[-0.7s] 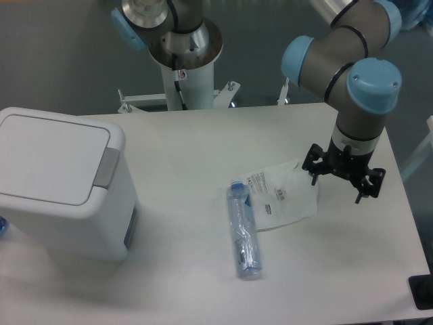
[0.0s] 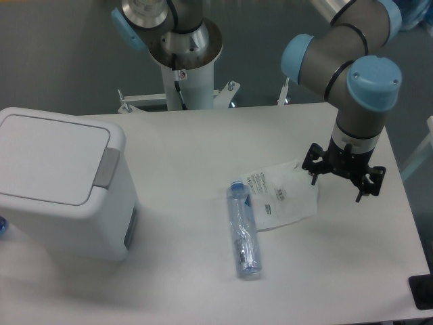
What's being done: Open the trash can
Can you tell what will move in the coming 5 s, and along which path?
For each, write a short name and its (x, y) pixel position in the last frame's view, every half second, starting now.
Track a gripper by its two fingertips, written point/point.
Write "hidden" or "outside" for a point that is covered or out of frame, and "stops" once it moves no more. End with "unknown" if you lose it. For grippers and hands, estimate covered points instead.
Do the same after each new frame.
white trash can lid: (50, 159) (50, 159) (50, 159) (50, 159) (50, 159) (50, 159) (50, 159) (50, 159) (34, 141) (15, 121) (4, 126)
gripper: (359, 198)/(318, 182) (348, 190)/(306, 179) (298, 206)/(254, 199) (241, 211)/(196, 204) (202, 196)/(152, 192) (170, 181)/(120, 176) (162, 170)/(113, 165) (161, 172)/(113, 167) (162, 173)/(112, 168) (163, 177)/(114, 174) (168, 176)/(115, 172)

